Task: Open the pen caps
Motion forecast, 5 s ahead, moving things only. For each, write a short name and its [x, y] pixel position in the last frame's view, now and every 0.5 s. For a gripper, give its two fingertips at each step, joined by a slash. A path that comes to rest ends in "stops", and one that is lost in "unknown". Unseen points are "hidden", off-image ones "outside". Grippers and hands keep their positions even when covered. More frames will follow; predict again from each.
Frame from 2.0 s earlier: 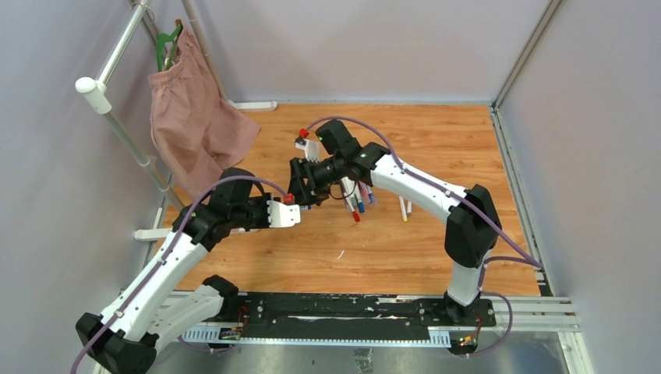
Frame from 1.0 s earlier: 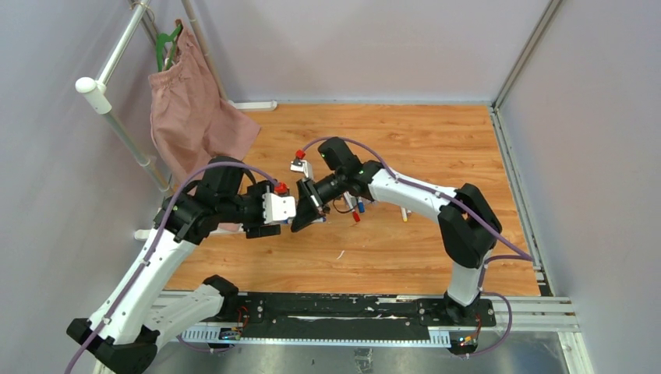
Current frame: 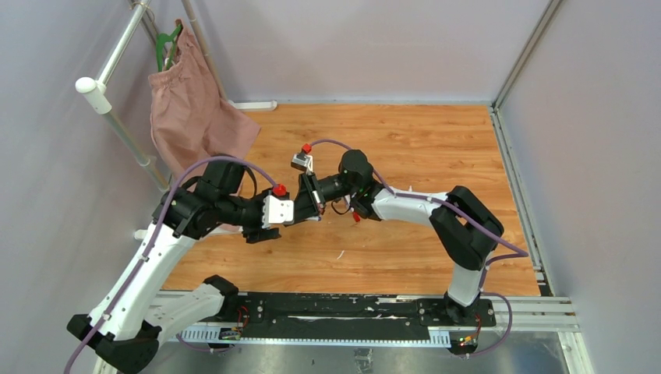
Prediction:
white pen with blue cap: [296, 218] [295, 222] [293, 225] [294, 223] [294, 221] [300, 225] [306, 229] [310, 232] [312, 235] [309, 229] [307, 223]
robot's left gripper: [283, 213]/[282, 235] [283, 218]/[282, 223] [280, 222]/[279, 227] [283, 223]/[283, 229] [277, 216]/[276, 220] [274, 226]/[274, 227] [294, 224]/[291, 240] [294, 232]/[293, 235] [299, 237]/[298, 243] [286, 217]/[285, 239] [291, 217]/[290, 233]
robot's right gripper: [283, 223]/[283, 224] [279, 224]/[280, 226] [275, 231]/[277, 234] [279, 238]/[280, 239] [275, 229]/[275, 229] [319, 259]/[320, 259] [295, 239]/[295, 239] [310, 229]/[314, 228] [312, 240]/[312, 239] [315, 232]/[315, 232] [306, 228]/[306, 228]

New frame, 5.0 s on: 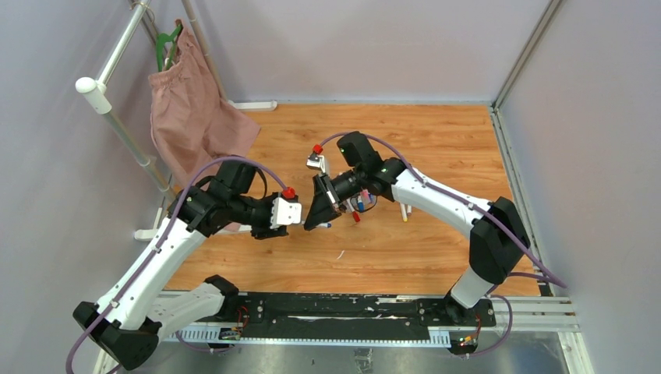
white pen with blue cap: [307, 223] [305, 224] [302, 227] [300, 228] [308, 233] [323, 245] [308, 234] [297, 224] [293, 222] [297, 216] [317, 220]
robot's left gripper: [291, 216]/[289, 234] [293, 221]/[292, 227] [292, 226]/[291, 232] [290, 229]/[289, 235] [287, 223]/[286, 228] [264, 226]/[264, 227] [283, 215]/[277, 241] [286, 219]/[283, 233] [283, 220]/[282, 226] [280, 209]/[279, 214] [268, 210]/[267, 215]
robot's right gripper: [306, 228]/[306, 228] [303, 228]/[303, 228] [294, 231]/[299, 234] [285, 246]/[286, 246] [282, 236]/[282, 237] [314, 262]/[314, 262] [288, 242]/[288, 242] [280, 238]/[280, 239] [278, 237]/[278, 237] [276, 224]/[276, 225] [304, 239]/[305, 239]

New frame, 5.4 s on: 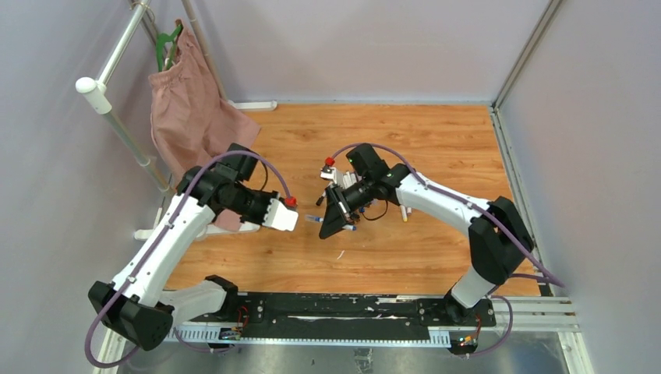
white pen with blue cap: [332, 223] [317, 215] [306, 211] [309, 214] [321, 218] [324, 224] [321, 231] [320, 236] [321, 242] [321, 248] [319, 251]
robot's left gripper: [277, 211]/[274, 221] [297, 195]/[292, 222] [295, 207]/[295, 212] [295, 205]/[293, 225] [286, 206]/[284, 234] [291, 216]/[289, 238] [295, 227]/[292, 250] [295, 233]/[292, 254] [294, 233]/[291, 254] [297, 241]/[295, 263] [297, 245]/[295, 261]
robot's right gripper: [320, 237]/[321, 237] [295, 227]/[296, 227] [293, 223]/[295, 224] [299, 221]/[300, 222] [318, 231]/[318, 231] [320, 237]/[321, 236] [311, 245]/[311, 245] [315, 252]/[316, 251] [322, 242]/[322, 240] [318, 256]/[318, 254] [312, 265]/[312, 263]

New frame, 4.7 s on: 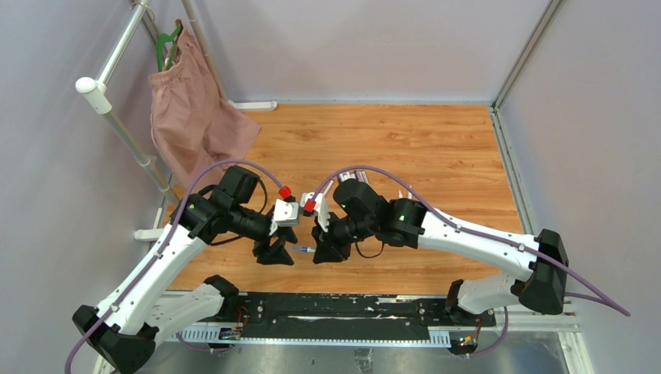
white pen with blue cap: [321, 250] [318, 252] [315, 253] [315, 249] [315, 245] [311, 241] [309, 239] [307, 237] [305, 236] stops
robot's left gripper: [297, 242]/[295, 262] [297, 246]/[295, 261] [294, 253]/[293, 257] [293, 243]/[292, 247] [293, 232]/[291, 251] [298, 233]/[295, 249] [296, 236]/[295, 241] [296, 233]/[294, 244] [293, 235]/[292, 239] stops
robot's right gripper: [314, 260]/[314, 259] [312, 265]/[312, 264] [309, 264]/[310, 262] [307, 251]/[310, 247] [306, 247]/[306, 246] [300, 243]/[300, 243] [298, 241]/[298, 241] [298, 241]/[298, 241] [295, 238]/[295, 238] [289, 237]/[291, 238] [286, 241]/[288, 243]

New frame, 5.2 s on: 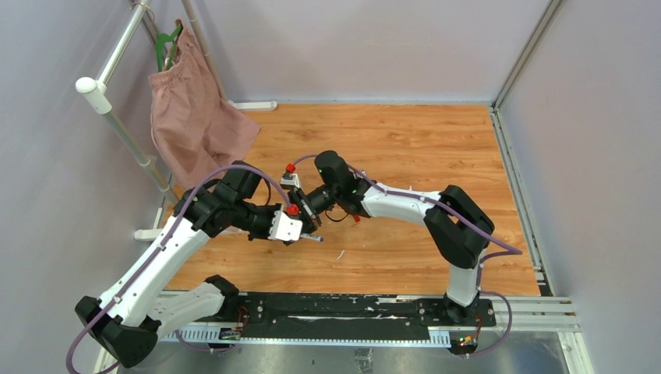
white pen with blue cap: [299, 233] [281, 225] [279, 225] [289, 229] [292, 228] [293, 228] [294, 227] [296, 228] [292, 218] [311, 228] [325, 237]
robot's left gripper: [288, 230]/[287, 235] [271, 219]/[270, 223] [260, 221]/[259, 225] [275, 219]/[274, 224] [277, 223]/[276, 227] [278, 224]/[277, 228] [279, 221]/[277, 232] [283, 224]/[281, 233] [279, 222]/[278, 227] [245, 200]/[245, 204] [289, 214]/[278, 236]
robot's right gripper: [283, 242]/[284, 244] [267, 230]/[268, 231] [307, 256]/[307, 256] [300, 241]/[307, 242] [304, 208]/[313, 210] [278, 235]/[282, 236] [277, 238]/[277, 238] [280, 240]/[281, 240] [276, 233]/[276, 234] [299, 238]/[299, 238] [310, 243]/[311, 244]

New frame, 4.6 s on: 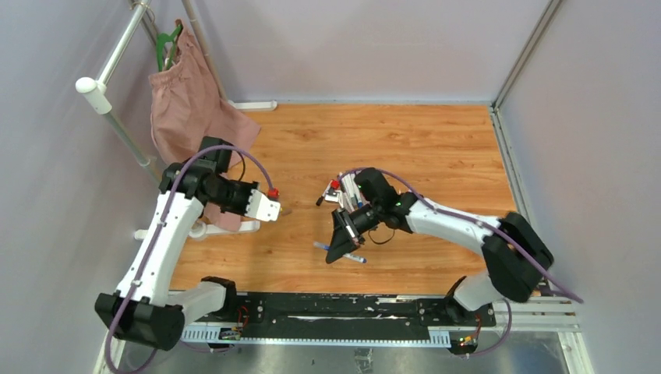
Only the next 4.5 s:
white pen with blue cap: [340, 253] [319, 231] [308, 224] [309, 224] [309, 219] [306, 215] [308, 217] [334, 234] [361, 203] [382, 158]
robot's left gripper: [252, 202]/[252, 202] [295, 214]/[283, 242] [294, 221]/[293, 223] [294, 220]/[294, 223] [298, 216]/[295, 229] [297, 218]/[296, 223] [275, 197]/[274, 201] [271, 214]/[271, 215] [291, 187]/[290, 218] [275, 176]/[284, 206]
robot's right gripper: [328, 261]/[328, 261] [301, 232]/[301, 232] [291, 232]/[292, 233] [295, 233]/[296, 234] [295, 227]/[296, 227] [295, 229]/[295, 229] [281, 209]/[282, 209] [340, 262]/[340, 262] [361, 170]/[362, 170] [376, 158]/[377, 158]

